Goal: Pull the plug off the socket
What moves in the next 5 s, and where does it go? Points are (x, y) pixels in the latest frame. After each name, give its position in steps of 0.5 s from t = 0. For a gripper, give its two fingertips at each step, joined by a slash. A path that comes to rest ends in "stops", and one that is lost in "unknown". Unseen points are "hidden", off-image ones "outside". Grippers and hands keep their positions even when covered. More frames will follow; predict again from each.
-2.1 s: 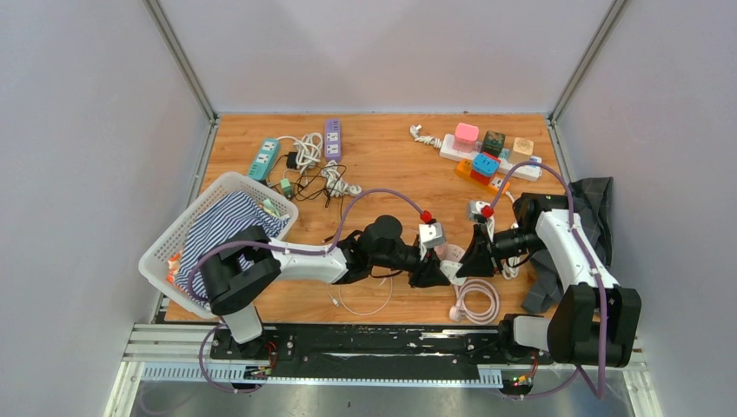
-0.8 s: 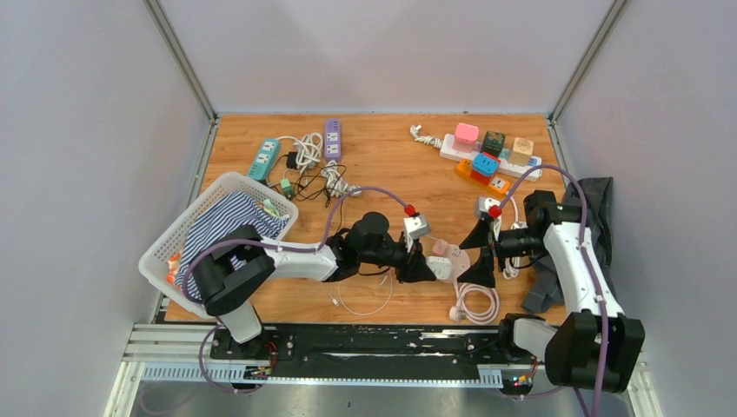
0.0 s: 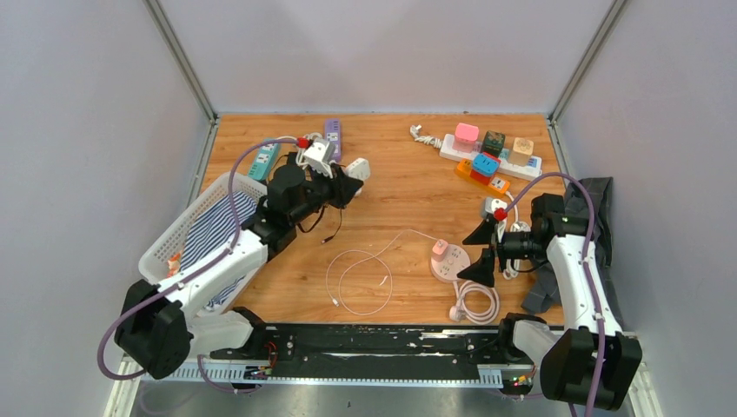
white plug adapter: (357, 170) hidden hidden hidden hidden (309, 181) stops
robot's left gripper: (358, 179)/(362, 180) (321, 156)/(326, 156) (310, 161)/(315, 161) (303, 171)/(307, 170) (303, 173)/(307, 172) (301, 173)/(309, 172) (301, 173)/(309, 171) (294, 177)/(321, 172) (317, 158)/(343, 157) (390, 209)/(410, 232) (412, 252)/(431, 275)
robot's right gripper: (457, 273)/(463, 243) (457, 273)/(463, 243) (457, 272)/(464, 242) (457, 273)/(464, 243) (457, 273)/(464, 243) (457, 273)/(464, 243) (457, 273)/(464, 243) (457, 273)/(464, 243) (458, 272)/(465, 243) (460, 269)/(468, 241) (465, 262)/(478, 237)

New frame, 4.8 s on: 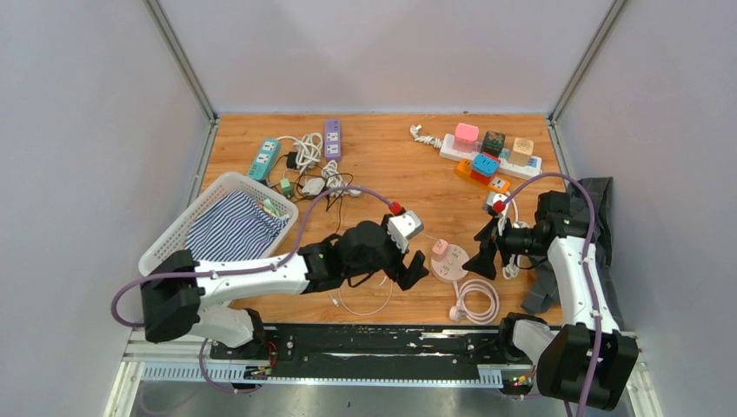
robot's left gripper: (408, 245)/(428, 270) (416, 250)/(438, 270) (426, 244)/(446, 260) (434, 244)/(446, 253) (434, 248)/(441, 252) (429, 251)/(437, 252) (431, 252)/(438, 253) (433, 252)/(440, 253) (439, 245)/(446, 246) stops
robot's right gripper: (463, 265)/(474, 239) (467, 261)/(481, 237) (467, 261)/(482, 237) (468, 260)/(482, 237) (467, 261)/(481, 238) (457, 277)/(465, 249) (450, 275)/(451, 268) (449, 268)/(449, 265) (452, 267)/(453, 264) (458, 261)/(460, 257) (461, 259)/(463, 257)

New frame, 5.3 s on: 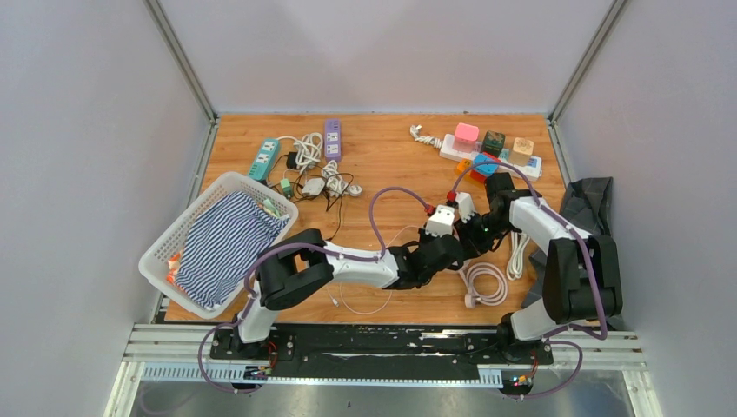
robot's left gripper: (440, 245)/(448, 247) (441, 245)/(449, 247) (442, 245)/(449, 248) (442, 246)/(450, 249) (442, 247)/(450, 250) (442, 247)/(449, 250) (441, 249)/(449, 251) (440, 251)/(448, 254) (439, 254)/(447, 257) (437, 259)/(445, 262) (437, 264)/(445, 267)
robot's right gripper: (461, 259)/(463, 257) (462, 259)/(464, 257) (462, 259)/(464, 257) (462, 259)/(464, 257) (462, 259)/(464, 257) (463, 259)/(464, 258) (463, 260)/(464, 258) (463, 261)/(464, 260) (462, 264)/(464, 263) (462, 270)/(464, 268) (462, 275)/(464, 274)

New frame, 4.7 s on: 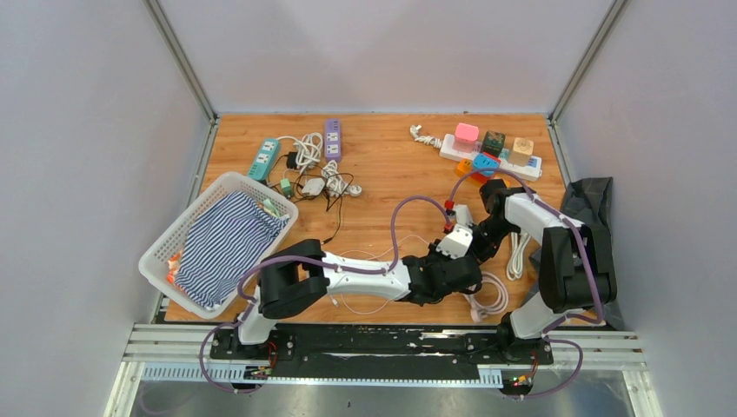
robot's left gripper: (437, 262)/(444, 266) (435, 265)/(443, 268) (434, 267)/(442, 271) (432, 268)/(440, 272) (431, 269)/(439, 272) (433, 268)/(441, 271) (435, 268)/(443, 272) (436, 268)/(443, 271) (436, 266)/(443, 271) (430, 268)/(438, 272) (446, 273)/(453, 279)
robot's right gripper: (462, 273)/(464, 273) (462, 277)/(463, 276) (462, 280)/(464, 279) (469, 281)/(470, 280) (469, 281)/(470, 280) (466, 260)/(468, 258) (456, 268)/(463, 253) (453, 272)/(458, 261) stops

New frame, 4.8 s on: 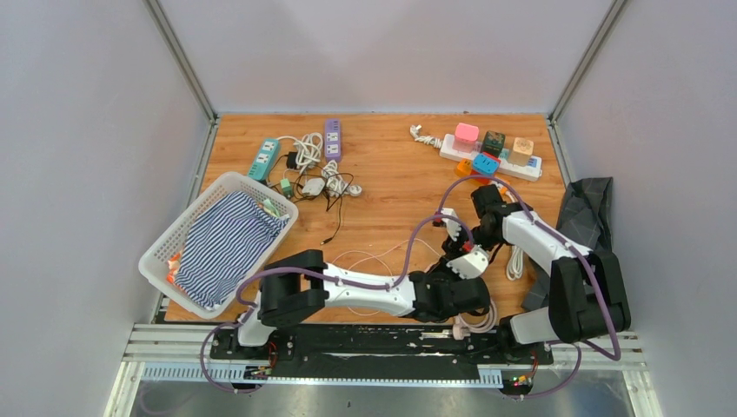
robot's left gripper: (437, 267)/(444, 273) (449, 269)/(457, 274) (441, 278)/(448, 284) (431, 272)/(438, 278) (411, 254)/(418, 260) (378, 207)/(386, 212) (328, 148)/(338, 151) (313, 134)/(323, 136) (309, 168)/(318, 170) (300, 168)/(330, 173) (335, 168)/(364, 175)
robot's right gripper: (451, 275)/(455, 265) (451, 275)/(455, 265) (452, 264)/(459, 250) (463, 256)/(470, 242) (469, 255)/(477, 241) stops

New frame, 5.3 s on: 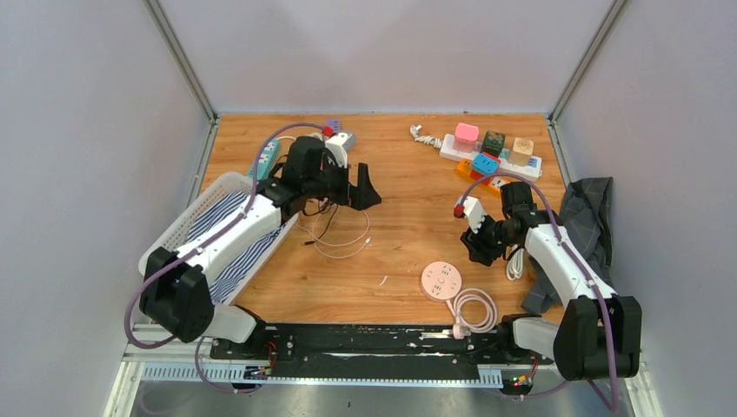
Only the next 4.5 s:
round pink socket with coiled cord: (441, 280) (441, 280) (441, 280) (441, 280) (442, 278) (440, 268) (424, 246) (393, 212) (384, 181) (357, 154)
robot's left gripper: (357, 191)/(381, 199) (390, 243)/(411, 264) (419, 298)/(434, 309) (446, 314)/(461, 319) (448, 310)/(464, 314) (445, 300)/(451, 302) (412, 268)/(416, 269) (382, 226)/(385, 227) (380, 189)/(382, 189) (341, 168)/(354, 167)

